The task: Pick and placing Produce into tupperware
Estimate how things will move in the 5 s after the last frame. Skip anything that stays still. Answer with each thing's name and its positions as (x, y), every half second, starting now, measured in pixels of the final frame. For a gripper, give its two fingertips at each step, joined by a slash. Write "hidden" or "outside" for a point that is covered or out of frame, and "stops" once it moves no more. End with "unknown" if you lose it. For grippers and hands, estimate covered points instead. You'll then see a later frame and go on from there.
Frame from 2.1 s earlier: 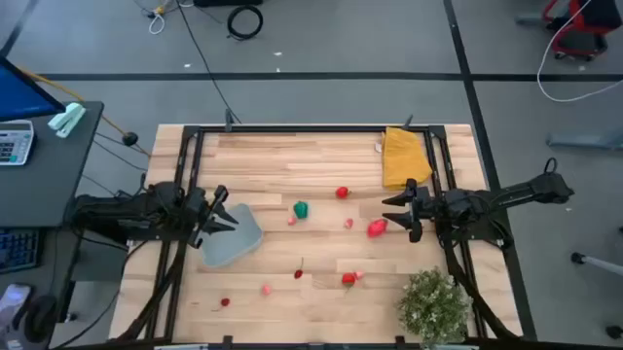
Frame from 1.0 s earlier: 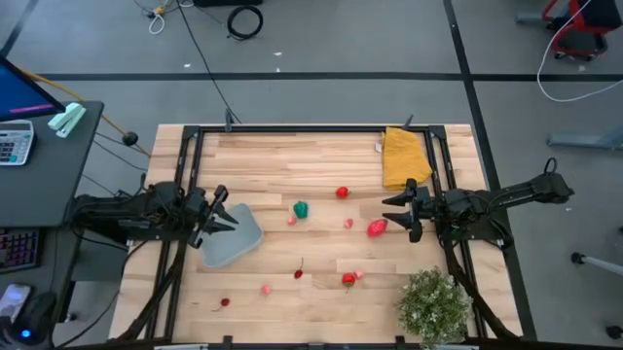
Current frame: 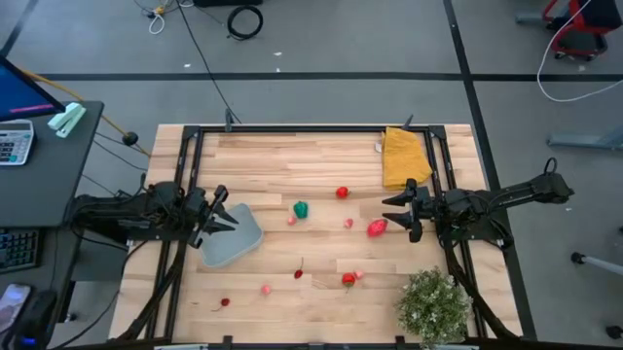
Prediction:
robot's right gripper: (382, 214)/(382, 202) (382, 214)/(382, 202) (382, 214)/(382, 202) (382, 214)/(382, 202) (382, 214)/(382, 202) (382, 214)/(382, 202) (390, 203)/(387, 193) (376, 206)/(373, 192) (327, 207)/(328, 191) (318, 208)/(321, 195) (333, 198)/(342, 188)

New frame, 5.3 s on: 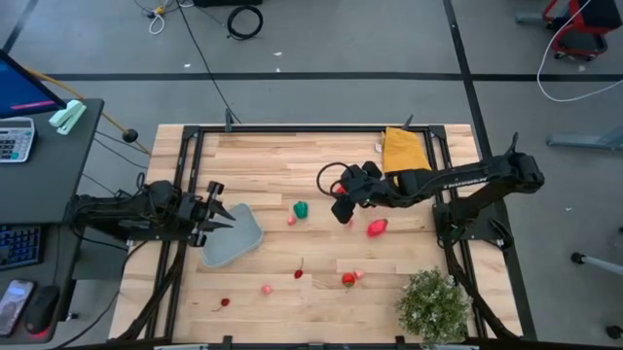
red oblong toy vegetable: (377, 227) (377, 227) (377, 227) hidden hidden hidden hidden hidden hidden hidden (269, 205)
robot's left gripper: (235, 221)/(233, 227) (236, 222)/(234, 228) (239, 224)/(236, 230) (240, 225)/(237, 231) (240, 226)/(238, 231) (240, 225)/(237, 231) (240, 225)/(237, 231) (240, 225)/(237, 231) (236, 222)/(234, 227) (195, 201)/(193, 209) (199, 156)/(200, 162)
robot's right gripper: (331, 195)/(339, 184) (343, 209)/(350, 196) (365, 220)/(370, 202) (380, 238)/(380, 221) (388, 232)/(383, 215) (376, 230)/(371, 214) (375, 235)/(370, 219) (377, 236)/(376, 220) (369, 230)/(371, 216) (316, 206)/(321, 192) (255, 214)/(260, 198)

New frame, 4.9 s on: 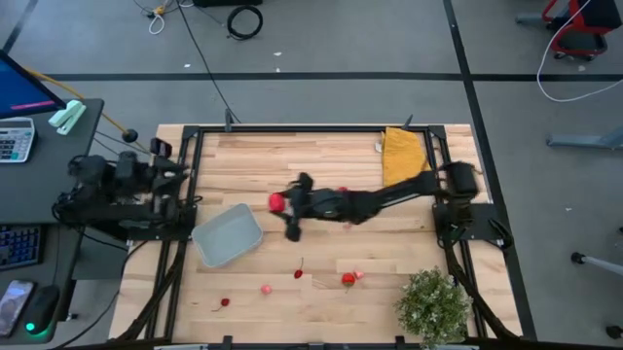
red oblong toy vegetable: (277, 202) (234, 215) (233, 234) stops
robot's left gripper: (193, 164)/(193, 171) (198, 147)/(200, 152) (198, 148)/(200, 152) (203, 155)/(205, 159) (207, 163)/(208, 168) (197, 157)/(197, 162) (262, 175)/(262, 180) (291, 185)/(289, 195) (297, 194)/(289, 204) (304, 200)/(294, 207) (306, 203)/(295, 209)
robot's right gripper: (266, 212)/(271, 196) (227, 227)/(230, 212) (229, 244)/(229, 227) (229, 235)/(231, 217) (279, 226)/(281, 209) (320, 231)/(324, 216) (363, 198)/(374, 188) (372, 209)/(382, 200) stops

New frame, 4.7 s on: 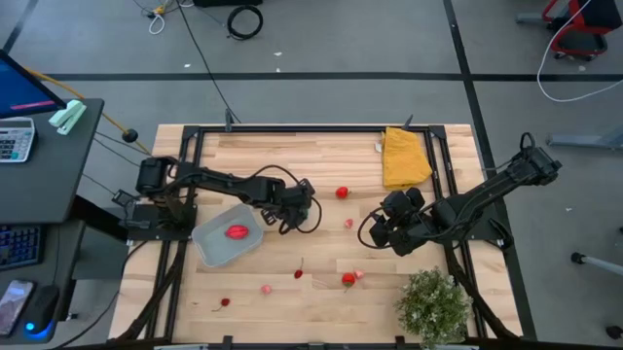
robot's left gripper: (304, 200)/(293, 208) (308, 204)/(297, 210) (312, 208)/(301, 213) (312, 208)/(302, 214) (314, 211)/(303, 216) (314, 211)/(304, 217) (314, 210)/(304, 217) (313, 206)/(304, 214) (309, 208)/(301, 216) (318, 208)/(306, 214) (322, 214)/(308, 219)
robot's right gripper: (370, 213)/(380, 203) (370, 213)/(380, 203) (370, 213)/(380, 203) (348, 229)/(354, 220) (325, 229)/(328, 227) (322, 223)/(323, 223) (320, 216)/(320, 215) (317, 209)/(317, 209) (325, 205)/(325, 205) (346, 197)/(346, 197) (351, 195)/(351, 195)

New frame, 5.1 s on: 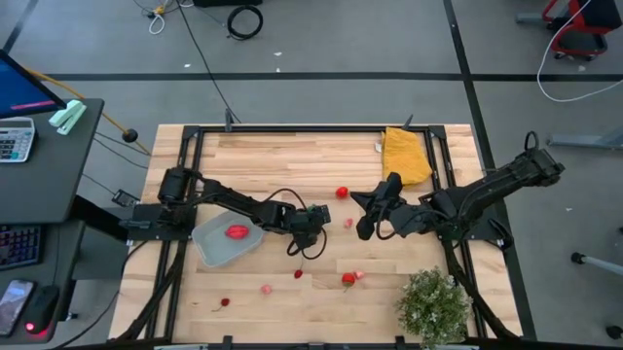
green toy bell pepper: (311, 212) hidden hidden hidden hidden hidden (291, 179) (264, 190) (237, 206) hidden hidden
robot's left gripper: (324, 214)/(310, 217) (325, 205)/(312, 210) (324, 207)/(312, 211) (322, 207)/(312, 213) (320, 206)/(311, 212) (311, 183)/(305, 189) (296, 167)/(289, 172) (262, 179)/(260, 190) (225, 217)/(227, 231) (233, 232)/(235, 245) (240, 234)/(242, 249)
robot's right gripper: (351, 195)/(351, 195) (350, 196)/(351, 196) (350, 196)/(351, 196) (351, 196)/(351, 196) (351, 196)/(351, 196) (352, 196)/(352, 196) (353, 204)/(353, 204) (357, 212)/(357, 212) (357, 210)/(357, 209) (356, 201)/(356, 201) (354, 199)/(355, 198)

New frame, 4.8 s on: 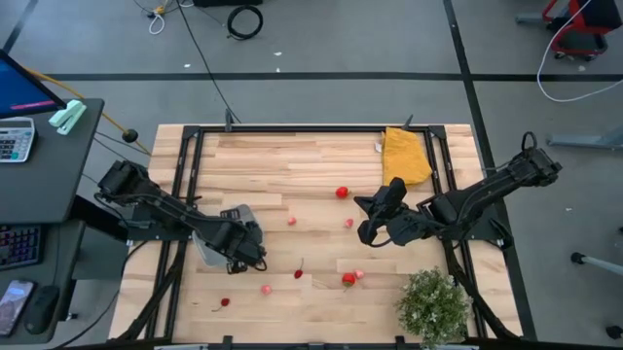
robot's left gripper: (240, 235)/(241, 249) (242, 232)/(246, 249) (268, 224)/(272, 240) (302, 210)/(304, 229) (315, 192)/(314, 211) (302, 202)/(302, 222) (309, 207)/(312, 225) (319, 177)/(323, 195) (306, 142)/(314, 154) (319, 136)/(325, 148) (344, 179)/(345, 190)
robot's right gripper: (354, 199)/(354, 199) (354, 199)/(354, 198) (354, 199)/(355, 198) (354, 199)/(355, 198) (354, 199)/(355, 198) (354, 199)/(355, 198) (353, 197)/(354, 196) (361, 192)/(361, 191) (362, 191)/(363, 190) (362, 190)/(363, 189) (369, 177)/(370, 176)

